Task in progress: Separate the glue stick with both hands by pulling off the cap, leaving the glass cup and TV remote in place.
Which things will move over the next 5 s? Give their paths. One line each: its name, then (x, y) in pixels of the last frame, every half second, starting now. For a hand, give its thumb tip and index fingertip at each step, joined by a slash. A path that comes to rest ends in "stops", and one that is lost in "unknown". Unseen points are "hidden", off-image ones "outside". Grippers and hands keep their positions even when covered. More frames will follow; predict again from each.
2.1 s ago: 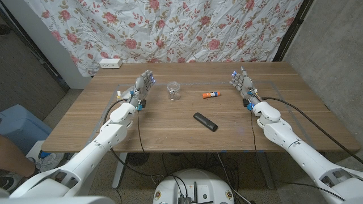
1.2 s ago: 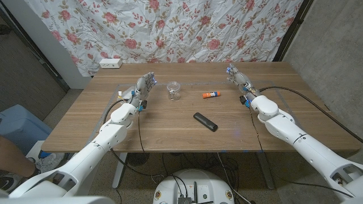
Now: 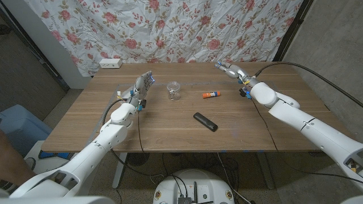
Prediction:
left robot hand: (150, 71)/(153, 79) (149, 71)/(151, 79) (148, 71)/(149, 79) (146, 72)/(148, 80) (145, 73)/(146, 81) (145, 74)/(146, 82) (145, 76)/(146, 84) (146, 78)/(147, 85) (145, 78)/(146, 86) (143, 80)/(145, 87) (144, 81)/(145, 89)
right robot hand: (216, 66)/(218, 62) (213, 72)/(217, 64) (214, 77)/(215, 67) (217, 82)/(213, 71) (216, 87)/(212, 74) (214, 90)/(211, 77) (213, 93)/(209, 81) (213, 98)/(209, 84) (214, 100)/(209, 88) (215, 101)/(210, 90) (215, 101)/(210, 91)

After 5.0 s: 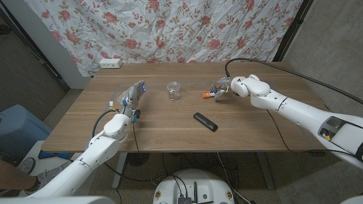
glue stick body: (213, 94) (213, 94) (213, 94) (213, 94) (213, 94) (214, 94) (214, 93) (214, 91) (214, 87) (214, 85) (213, 83)
orange glue stick cap: (205, 95) (205, 95) (205, 95) (205, 95) (205, 95) (205, 95) (206, 95) (205, 91) (205, 88) (206, 84) (205, 82)
left robot hand: (143, 81)/(145, 89) (144, 81)/(145, 89) (145, 82)/(145, 90) (145, 81)/(145, 89) (145, 81)/(145, 89) (144, 82)/(145, 89) (144, 81)/(145, 89) (144, 80)/(145, 87) (146, 78)/(146, 86) (151, 76)/(149, 84) (158, 73)/(157, 76)
right robot hand: (215, 101)/(210, 91) (214, 99)/(211, 92) (214, 98)/(212, 92) (214, 97)/(212, 92) (213, 97)/(212, 92) (213, 97)/(212, 92) (214, 96)/(213, 92) (213, 93)/(213, 88) (214, 89)/(213, 85) (214, 86)/(214, 83) (214, 84)/(213, 81)

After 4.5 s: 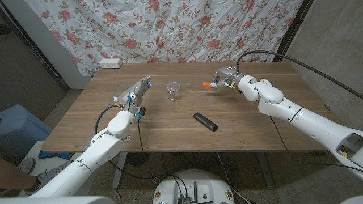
glue stick body: (214, 85) (213, 83) (213, 81) (212, 80) (211, 80) (211, 81) (210, 81) (209, 80) (207, 79) stops
orange glue stick cap: (206, 84) (205, 82) (204, 80) (202, 79) (202, 80) (202, 80) (201, 80) (200, 80) (198, 79) stops
left robot hand: (151, 76)/(149, 84) (158, 73)/(157, 76) (165, 71)/(164, 68) (172, 72)/(171, 67) (177, 74)/(176, 67) (181, 75)/(180, 68) (185, 77)/(185, 69) (189, 79)/(189, 70) (192, 80)/(191, 71) stops
right robot hand: (214, 86)/(214, 83) (214, 84)/(213, 81) (213, 83)/(213, 79) (212, 83)/(212, 78) (211, 83)/(211, 78) (211, 84)/(211, 78) (210, 84)/(210, 78) (209, 83)/(209, 78) (207, 82)/(208, 77) stops

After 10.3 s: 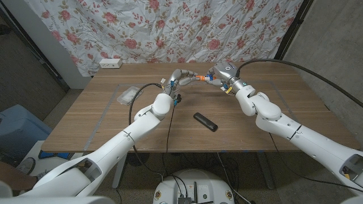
glue stick body: (207, 78) (208, 78) (208, 78) (208, 78) (209, 78) (209, 78) (210, 78) (214, 79) (217, 80) (219, 81) (222, 83)
right robot hand: (207, 82)/(208, 76) (208, 82)/(208, 76) (208, 82)/(209, 76) (209, 82)/(209, 76) (210, 82)/(210, 76) (211, 82)/(211, 76) (212, 81)/(213, 76) (215, 82)/(216, 76) (218, 83)/(219, 77) (221, 84)/(221, 79) (223, 86)/(224, 81)

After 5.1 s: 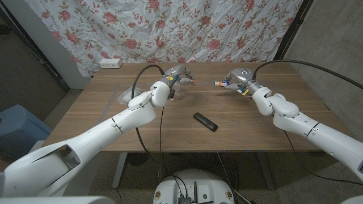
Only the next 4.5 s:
glue stick body: (222, 84) (224, 87) (225, 90) (226, 92) (225, 93) (224, 95) (224, 96) stops
orange glue stick cap: (193, 83) (193, 83) (193, 86) (193, 88) (193, 91) (192, 94) (191, 97) (190, 99) stops
left robot hand: (196, 84)/(193, 79) (196, 86)/(195, 80) (196, 88)/(195, 82) (196, 91)/(195, 85) (196, 93)/(195, 88) (195, 97)/(193, 91) (193, 100)/(192, 94) (192, 102)/(191, 96) stops
right robot hand: (224, 87)/(225, 82) (226, 90)/(227, 85) (228, 92)/(229, 87) (228, 95)/(229, 90) (227, 96)/(227, 91) (226, 97)/(227, 92) (226, 99)/(226, 93) stops

